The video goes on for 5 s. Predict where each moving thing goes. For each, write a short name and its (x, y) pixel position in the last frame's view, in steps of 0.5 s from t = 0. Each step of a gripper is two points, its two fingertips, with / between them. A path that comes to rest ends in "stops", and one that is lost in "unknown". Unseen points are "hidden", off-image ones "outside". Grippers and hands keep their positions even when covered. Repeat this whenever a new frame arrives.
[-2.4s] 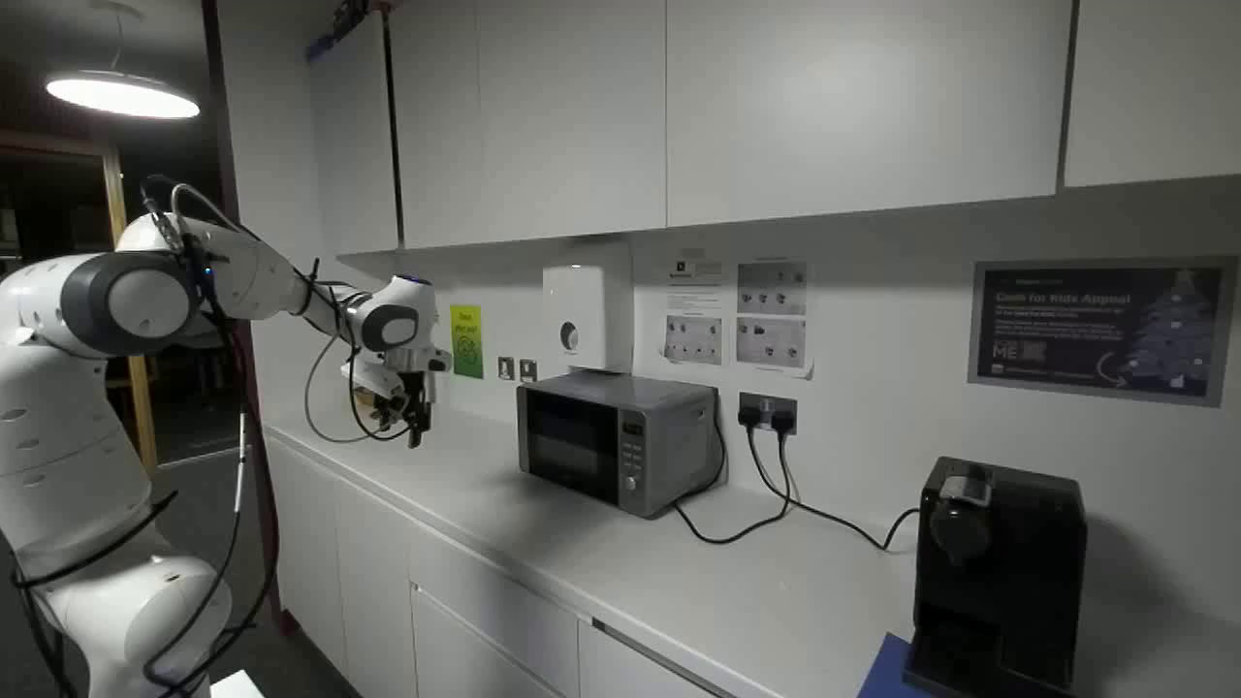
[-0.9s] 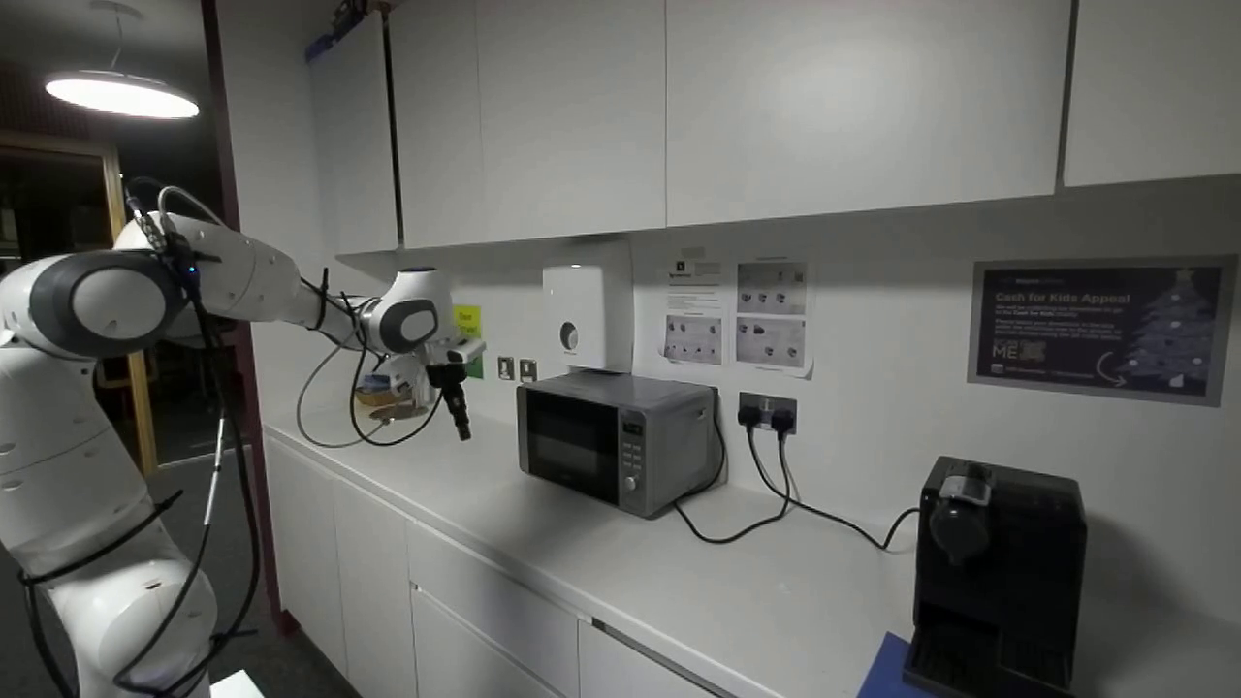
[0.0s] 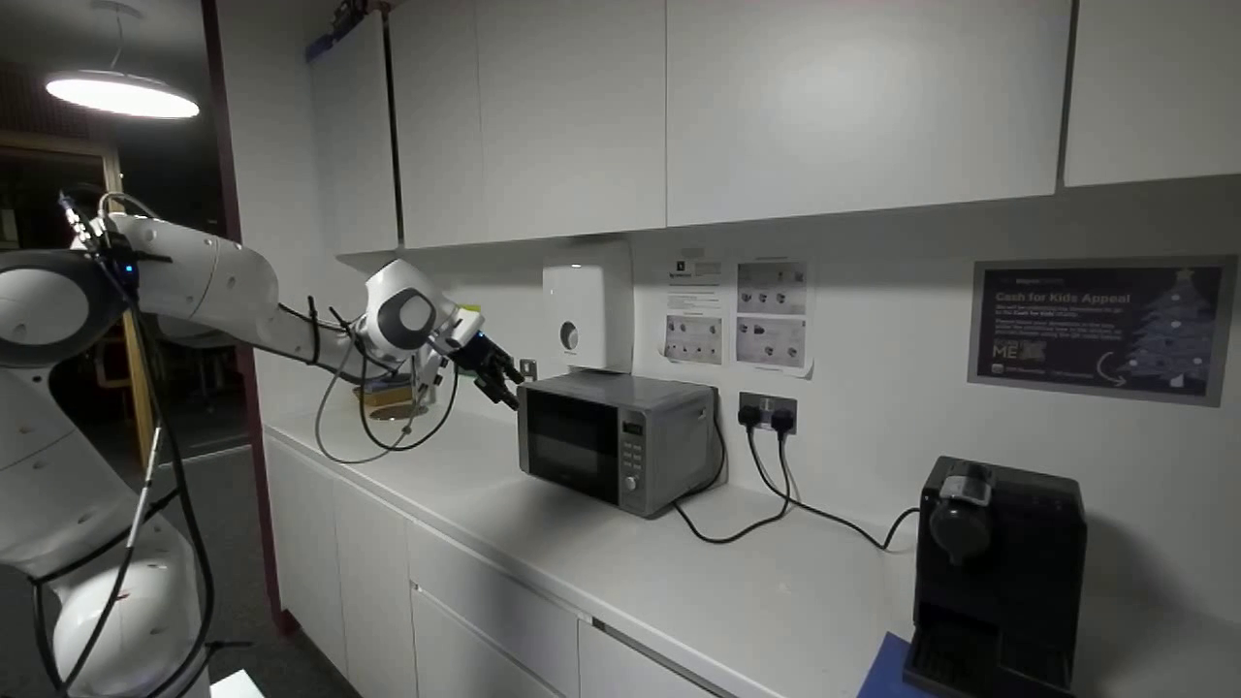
gripper: (520, 405)/(522, 382) (544, 384)/(546, 359) (558, 351)/(557, 325) (564, 317)/(559, 288) (566, 321)/(560, 292) (599, 301)/(594, 269) (625, 287)/(619, 249) (639, 265)/(630, 226) (640, 246)/(628, 207) stops

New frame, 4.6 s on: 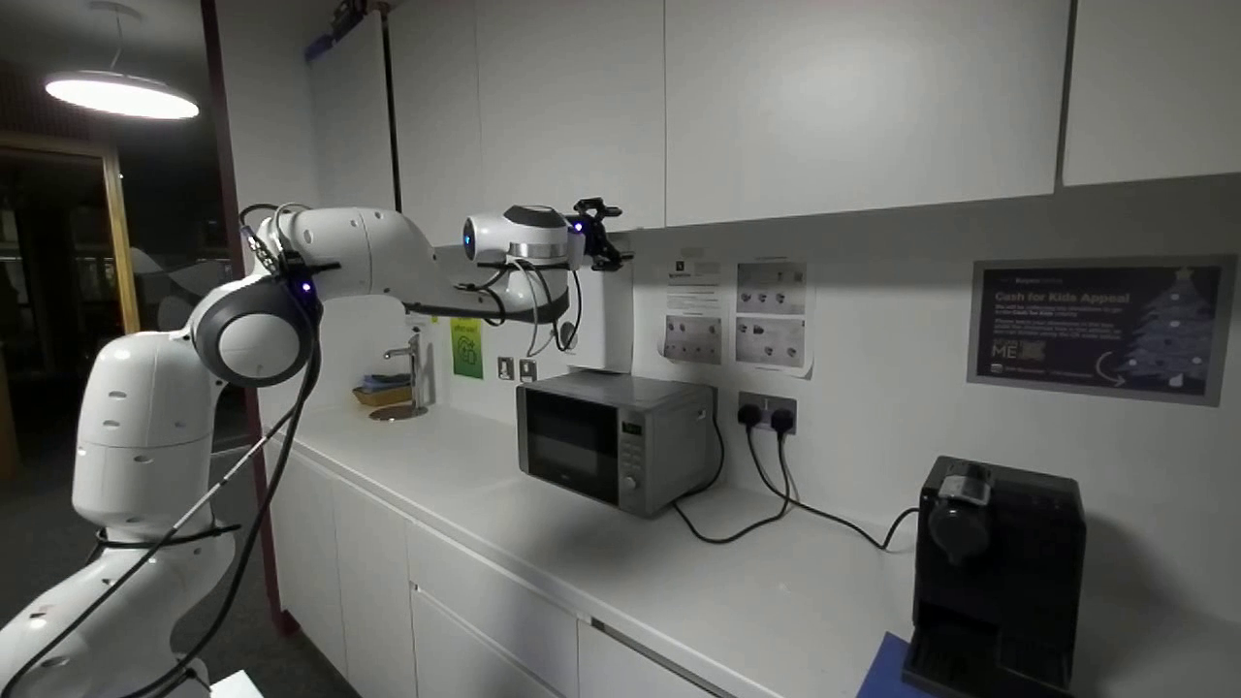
gripper: (632, 254)/(619, 215) (639, 251)/(625, 212) (641, 256)/(628, 216) (641, 255)/(628, 216) (641, 255)/(628, 216) (644, 254)/(632, 214) (654, 236)/(643, 194) (646, 245)/(639, 203) (632, 246)/(626, 205) (643, 249)/(636, 209) (649, 248)/(641, 209)

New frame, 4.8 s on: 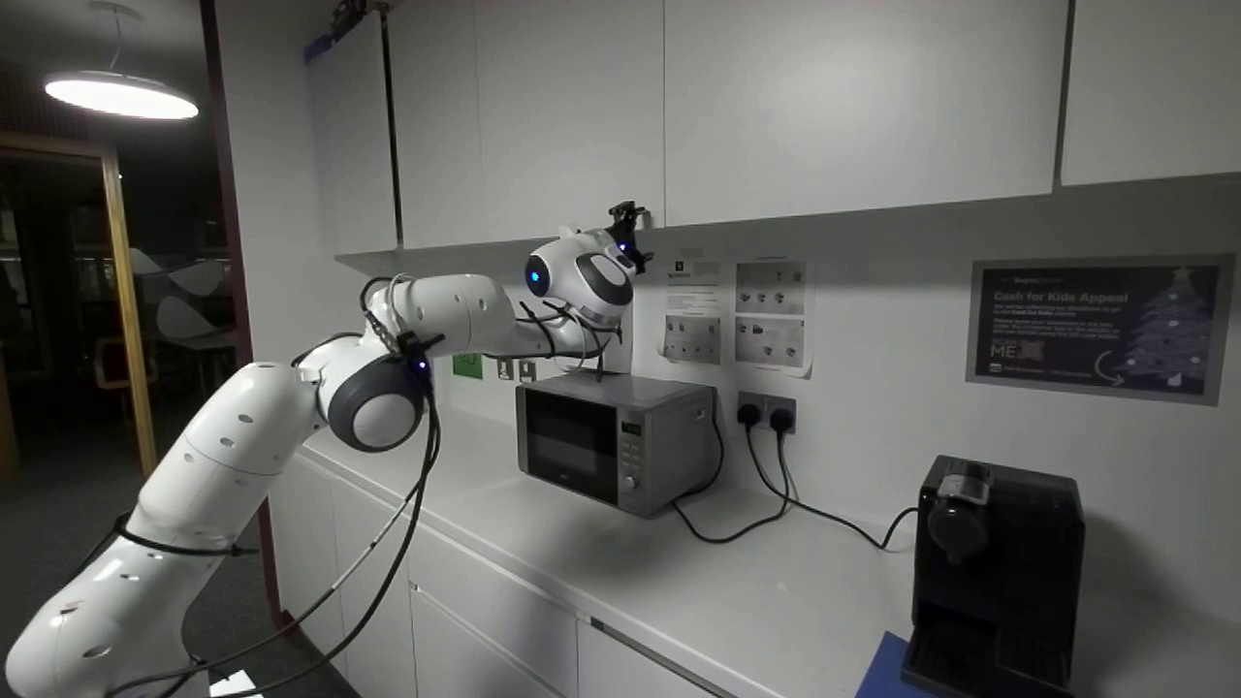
white cabinet door: (570, 109) (570, 109) (570, 109) (569, 109) (567, 109) (566, 109) (563, 109) (559, 109) (553, 109) (549, 109) (541, 109)
gripper: (649, 252)/(642, 212) (643, 242)/(633, 204) (632, 231)/(616, 194) (629, 229)/(610, 194) (627, 228)/(606, 194) (621, 227)/(599, 194) (617, 226)/(594, 194) (609, 224)/(585, 194) (590, 218)/(565, 189) (585, 219)/(558, 191) (577, 220)/(549, 192)

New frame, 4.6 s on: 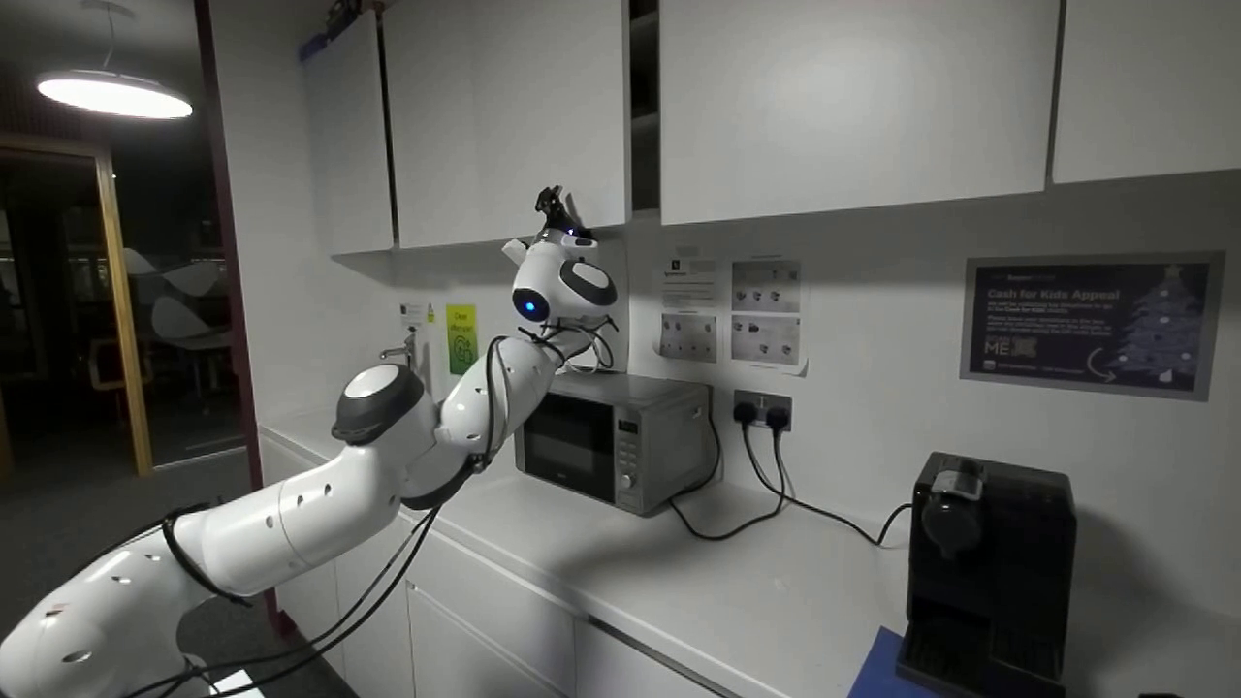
white cabinet door: (549, 109) (539, 109) (529, 109) (518, 109) (485, 109) (453, 109) (435, 109) stops
gripper: (584, 219)/(556, 191) (575, 220)/(548, 192) (562, 222)/(534, 193) (535, 224)/(506, 194) (493, 226)/(462, 195) (456, 229)/(424, 198) (432, 233)/(398, 203) (417, 230)/(383, 198) (419, 235)/(385, 204) (421, 243)/(390, 212) (413, 261)/(385, 229)

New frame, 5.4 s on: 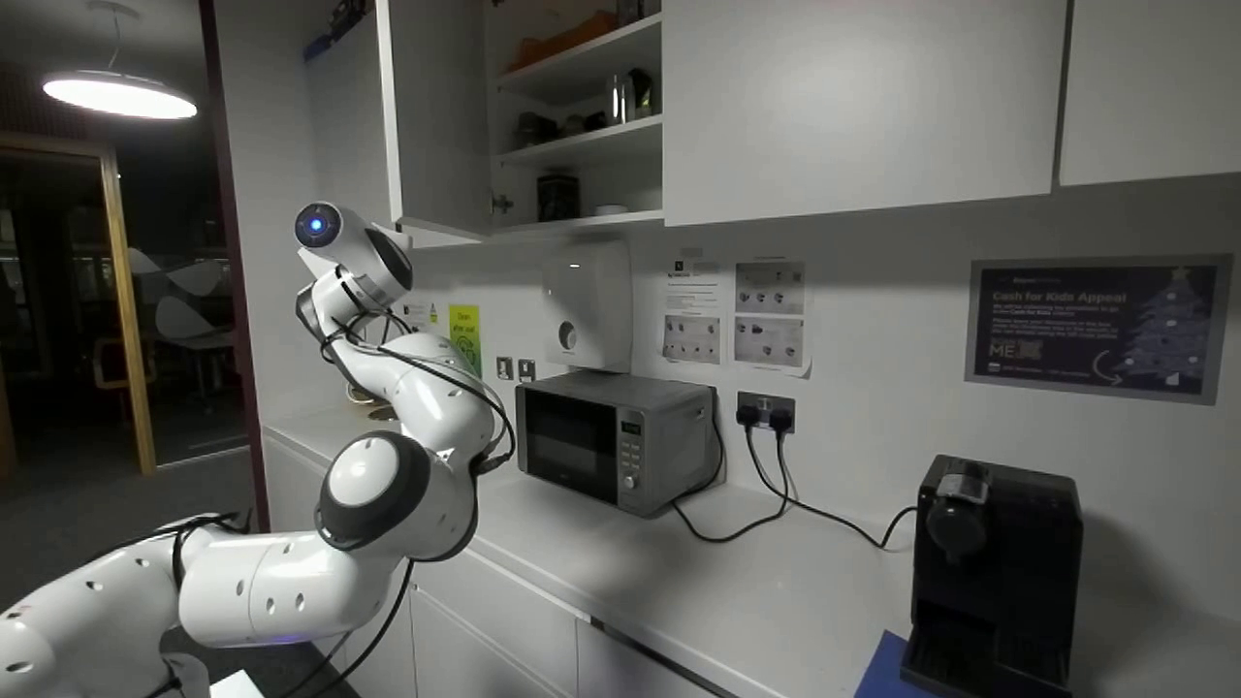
gripper: (406, 276)/(382, 243) (397, 293)/(378, 259) (385, 307)/(368, 273) (367, 317)/(352, 282) (350, 322)/(336, 288) (347, 322)/(334, 288) (347, 322)/(334, 288) (349, 332)/(336, 299) (337, 348)/(326, 315) (328, 364)/(319, 331) (318, 381)/(312, 349)

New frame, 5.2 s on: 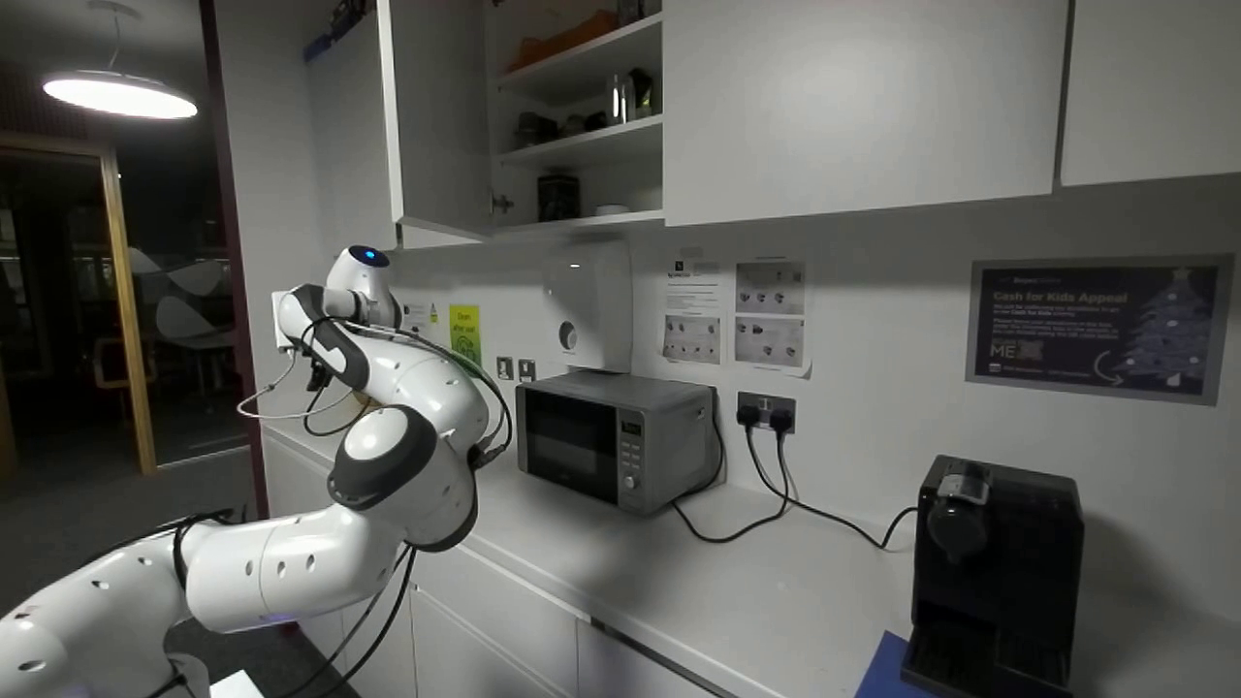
gripper: (314, 389)/(309, 356) (314, 403)/(312, 371) (324, 413)/(326, 381) (327, 417)/(331, 383) (331, 421)/(337, 387) (337, 426)/(346, 391) (342, 430)/(353, 395) (352, 434)/(364, 398) (361, 437)/(375, 401) (371, 441)/(386, 405) (383, 443)/(397, 406)

